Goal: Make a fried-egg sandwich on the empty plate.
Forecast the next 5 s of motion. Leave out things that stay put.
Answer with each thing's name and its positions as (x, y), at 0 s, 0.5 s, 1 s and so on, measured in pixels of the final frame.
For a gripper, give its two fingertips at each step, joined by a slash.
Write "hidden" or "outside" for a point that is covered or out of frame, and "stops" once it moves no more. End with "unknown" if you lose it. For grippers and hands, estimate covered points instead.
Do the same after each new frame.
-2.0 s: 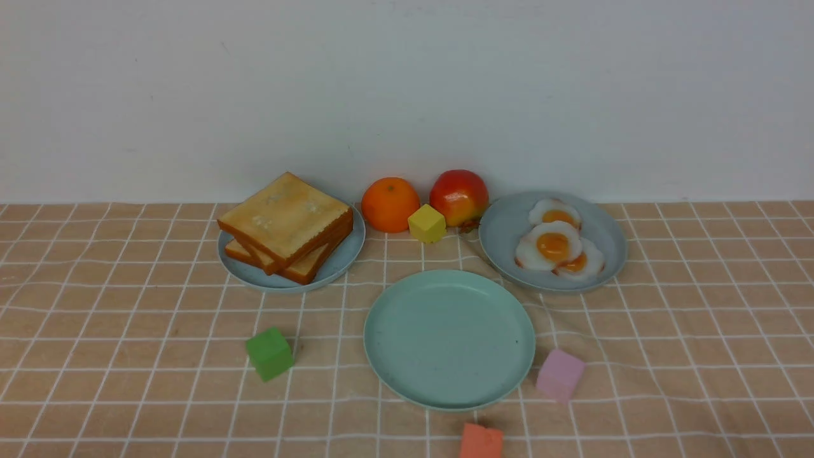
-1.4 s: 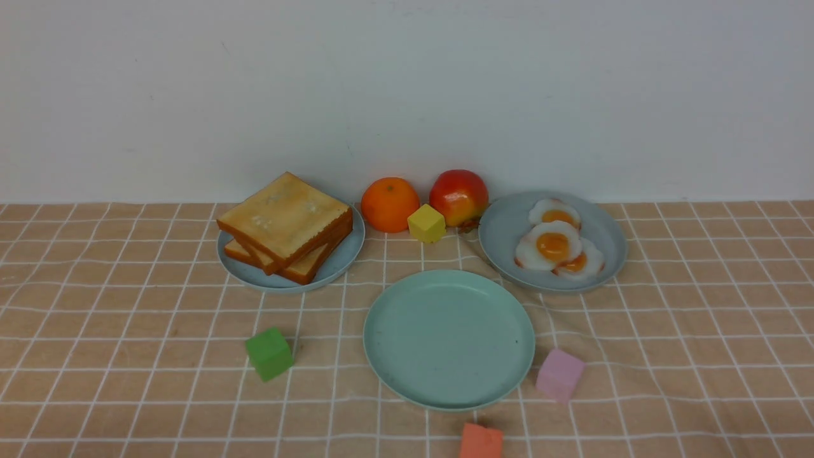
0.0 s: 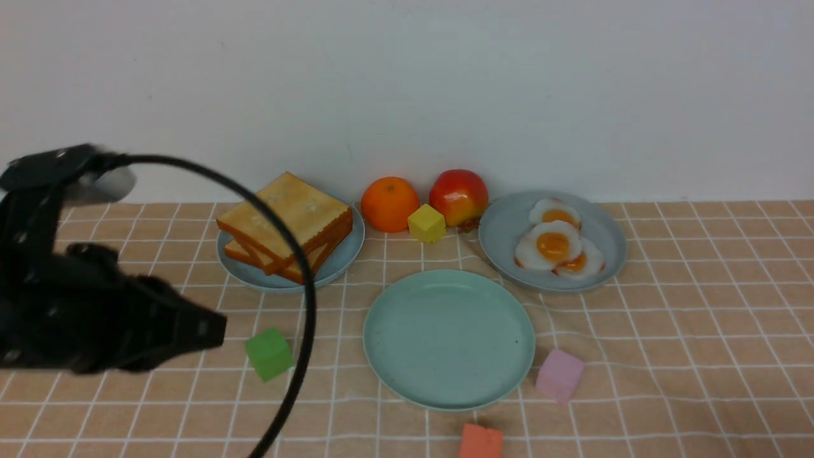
toast slice: (285, 219) (285, 219) (285, 219) (285, 218) (286, 209) (303, 201) (394, 277) (453, 339) stops
robot's left gripper: (214, 331)/(215, 331) (262, 245)/(263, 245) (277, 232)/(284, 236) (279, 225)/(311, 251) (289, 241)/(303, 253) (310, 191)/(319, 199) (448, 346)/(454, 358) (446, 346)/(457, 369) (424, 186)/(439, 195) (167, 314)/(167, 314) (161, 338)/(161, 338)
robot's right gripper: outside outside outside outside outside outside outside outside (665, 295)/(703, 298) (591, 231)/(620, 239) (558, 214)/(583, 219)

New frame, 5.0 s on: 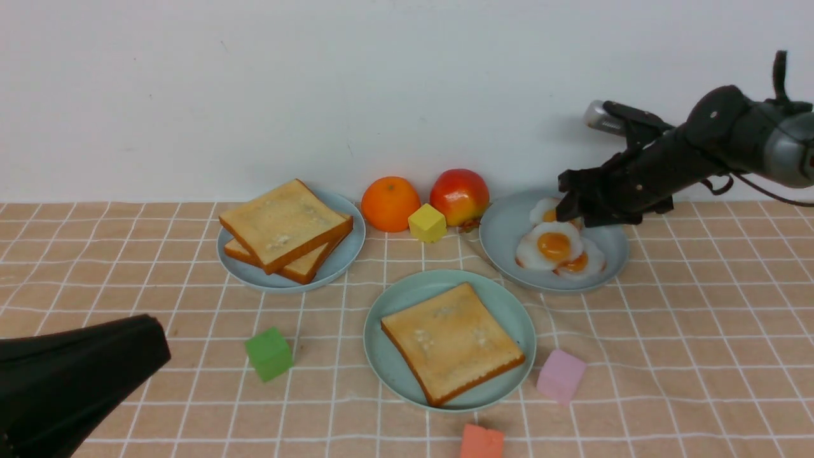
fried egg: (549, 246) (549, 246) (542, 251) (533, 250) (525, 250) (511, 259) (478, 309) (459, 342) stops
robot's left gripper: (161, 338)/(161, 338) (161, 339)/(161, 339) (162, 344)/(162, 344) (162, 344)/(162, 344) (162, 343)/(162, 343) (143, 351)/(143, 351) (139, 353)/(140, 354) (139, 358)/(141, 360) (274, 362)/(274, 362) (295, 237)/(295, 237) (269, 227)/(295, 244)
robot's right gripper: (558, 214)/(583, 219) (555, 224)/(580, 229) (552, 225)/(567, 228) (555, 228)/(563, 230) (579, 173)/(585, 174) (515, 238)/(521, 240) (471, 291)/(477, 293) (482, 295)/(512, 304) (675, 260)/(675, 260) (795, 321)/(796, 320) outside

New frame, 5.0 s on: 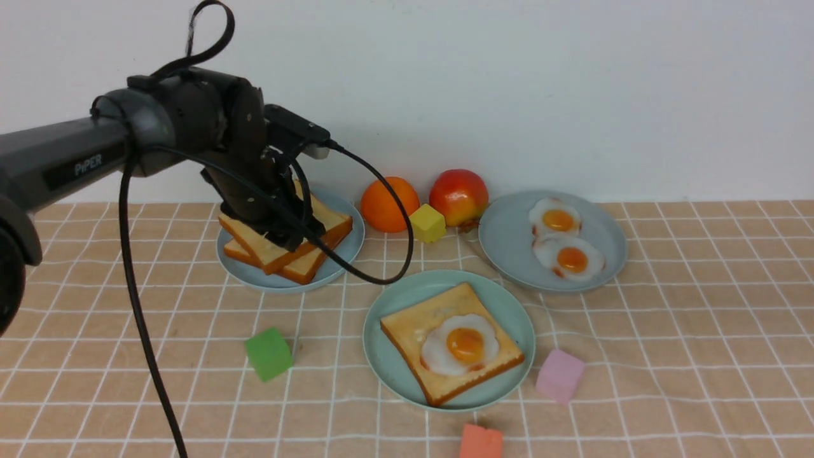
toast slice: (286, 226) (286, 226) (286, 226) (286, 226) (287, 223) (367, 273) (433, 317) (443, 331) stops
robot's left gripper: (269, 227)/(295, 244) (282, 221)/(305, 242) (283, 209)/(308, 230) (296, 225)/(316, 250) (303, 235)/(309, 243) (335, 182)/(341, 187) (457, 328)/(461, 336) (461, 350)/(464, 358) (462, 330)/(480, 368) (491, 204)/(495, 208) (199, 369)/(199, 369)

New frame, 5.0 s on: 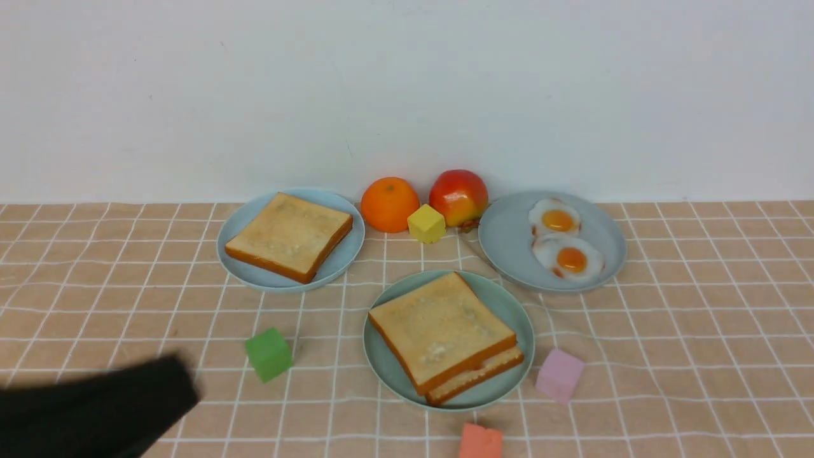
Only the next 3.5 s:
robot's left gripper: (199, 369)/(199, 369) outside outside outside outside outside (7, 453)/(7, 453) outside

